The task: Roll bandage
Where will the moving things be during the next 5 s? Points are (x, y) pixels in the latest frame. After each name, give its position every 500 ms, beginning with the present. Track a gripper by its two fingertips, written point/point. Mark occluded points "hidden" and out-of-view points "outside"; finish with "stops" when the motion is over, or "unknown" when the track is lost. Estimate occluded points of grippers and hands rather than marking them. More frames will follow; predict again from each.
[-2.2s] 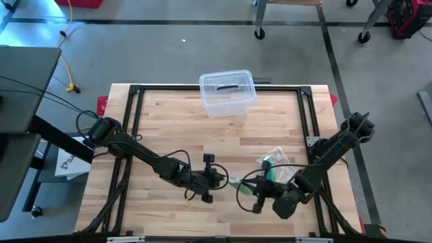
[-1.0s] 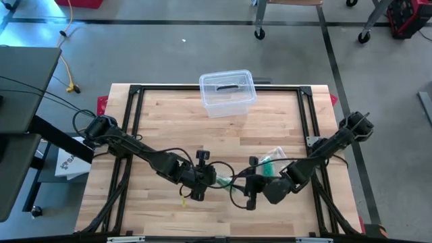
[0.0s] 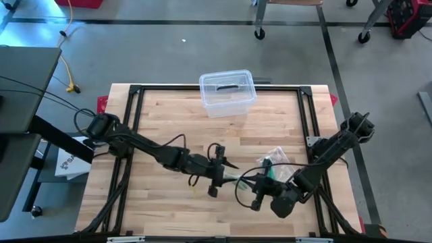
bagged dark green bandage roll: (237, 181) (234, 180) (235, 179) (236, 179) (236, 180) (236, 180) (235, 180) (240, 183) (246, 187) stops
robot's left gripper: (238, 169)/(237, 179) (242, 174)/(241, 182) (242, 172)/(241, 180) (244, 172)/(243, 179) (241, 175)/(240, 177) (234, 172)/(234, 177) (240, 175)/(239, 180) (240, 175)/(240, 176) (235, 174)/(234, 175) (228, 176)/(228, 176) (224, 171)/(223, 175)

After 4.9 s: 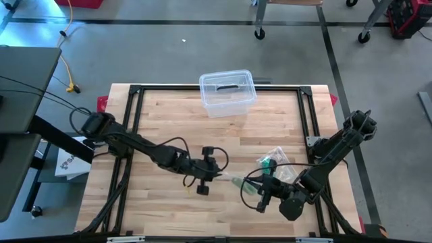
bagged dark green bandage roll: (243, 185) (243, 185) (243, 185) (227, 176) (235, 172) (251, 173) (244, 179) (238, 184) stops
robot's left gripper: (222, 171)/(222, 174) (231, 172)/(230, 180) (233, 175)/(233, 181) (220, 171)/(220, 172) (227, 167)/(226, 167) (255, 159)/(253, 163) (234, 135)/(234, 145) (202, 122)/(204, 128) (197, 124)/(199, 129) (197, 123)/(200, 128) (199, 131)/(202, 136)
robot's right gripper: (244, 179)/(244, 179) (244, 179)/(244, 179) (244, 179)/(244, 179) (241, 179)/(241, 178) (262, 184)/(264, 178) (270, 188)/(273, 183) (254, 164)/(257, 159) (240, 118)/(242, 112) (226, 94)/(228, 82) (224, 88)/(224, 87) (224, 81)/(224, 81)

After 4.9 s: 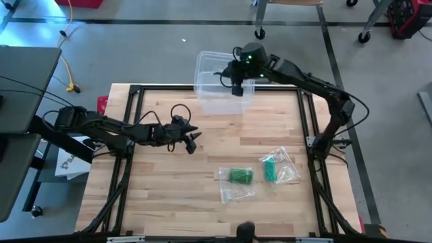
bagged dark green bandage roll: (238, 184) (238, 184) (238, 184) (238, 184) (238, 184) (238, 183) (239, 182) (242, 180) (245, 177) stops
clear lid with black handle: (225, 72) (224, 144) (226, 141) stops
robot's left gripper: (198, 128)/(201, 132) (193, 151)/(194, 157) (190, 150)/(192, 157) (190, 150)/(192, 157) (194, 154)/(195, 161) (201, 182)/(201, 189) (198, 200)/(197, 208) (198, 197)/(197, 203) (209, 198)/(207, 204) (235, 181)/(233, 190) (239, 185)/(239, 187)
robot's right gripper: (223, 75)/(223, 74) (222, 137)/(221, 137) (222, 138)/(221, 134) (236, 154)/(234, 145) (232, 186)/(229, 176) (227, 208)/(223, 199) (229, 202)/(227, 193) (233, 197)/(233, 196) (238, 204)/(238, 204) (254, 212)/(254, 212) (256, 214)/(256, 214)

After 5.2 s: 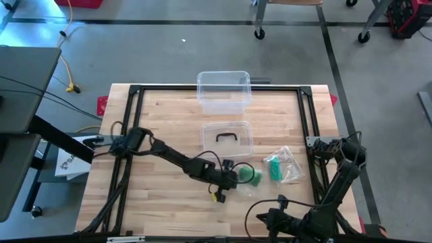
bagged dark green bandage roll: (247, 180) (232, 146) (228, 94) (224, 96) (222, 103) stops
bagged teal bandage roll: (283, 166) (283, 166) (283, 166) (283, 166) (283, 166) (282, 166) (273, 170) (257, 176) (253, 178) (252, 179) (241, 170)
robot's left gripper: (236, 184)/(236, 185) (228, 140)/(228, 140) (216, 83)/(216, 83) (221, 91)/(222, 93) (210, 91)/(214, 98) (207, 139)/(208, 148) (201, 166)/(202, 175) (201, 170)/(201, 180) (200, 170)/(200, 179) (200, 172)/(201, 181) (204, 157)/(206, 166)
robot's right gripper: (257, 216)/(257, 216) (260, 218)/(261, 218) (257, 206)/(257, 205) (259, 188)/(259, 188) (268, 192)/(269, 191) (280, 182)/(283, 178) (277, 177)/(281, 175) (258, 193)/(259, 188) (261, 201)/(261, 191) (256, 203)/(255, 192) (242, 180)/(242, 180)

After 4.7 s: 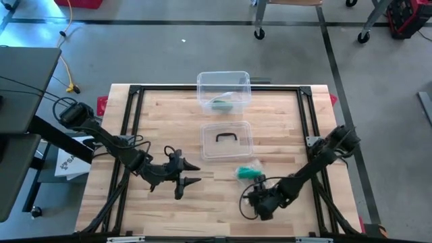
bagged teal bandage roll: (251, 179) (234, 165) (200, 186) (200, 186) (199, 184) (199, 180) (205, 122) (218, 97) (224, 94) stops
robot's left gripper: (201, 170)/(201, 179) (200, 146)/(204, 155) (196, 138)/(201, 146) (192, 166)/(193, 174) (188, 174)/(190, 182) (186, 176)/(188, 184) (179, 156)/(184, 163) (179, 152)/(185, 159) (181, 148)/(186, 156) (182, 153)/(186, 160) (184, 159)/(189, 166)
robot's right gripper: (254, 198)/(253, 192) (236, 150)/(236, 150) (227, 92)/(227, 92) (222, 176)/(220, 173) (207, 191)/(203, 181) (200, 184)/(200, 182) (211, 118)/(211, 118) (224, 81)/(224, 81) (235, 88)/(238, 81) (234, 146)/(234, 137) (227, 140)/(228, 132)

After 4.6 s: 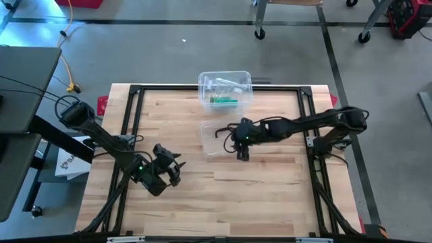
clear lid with black handle: (226, 135) (226, 151) (226, 167) (224, 178) (225, 177) (234, 170) (234, 169) (235, 167) (233, 167) (232, 167) (229, 163)
robot's left gripper: (181, 155)/(186, 162) (186, 160)/(190, 167) (191, 154)/(195, 161) (206, 136)/(209, 141) (217, 153)/(217, 157) (214, 163)/(215, 166) (220, 153)/(220, 153) (221, 156)/(221, 156) stops
robot's right gripper: (232, 146)/(233, 138) (227, 139)/(228, 132) (229, 164)/(230, 156) (226, 165)/(226, 156) (244, 176)/(245, 168) (248, 153)/(248, 145) (234, 166)/(231, 158) (232, 161)/(230, 153) (232, 160)/(232, 154) (231, 162)/(230, 157) (226, 157)/(224, 150)

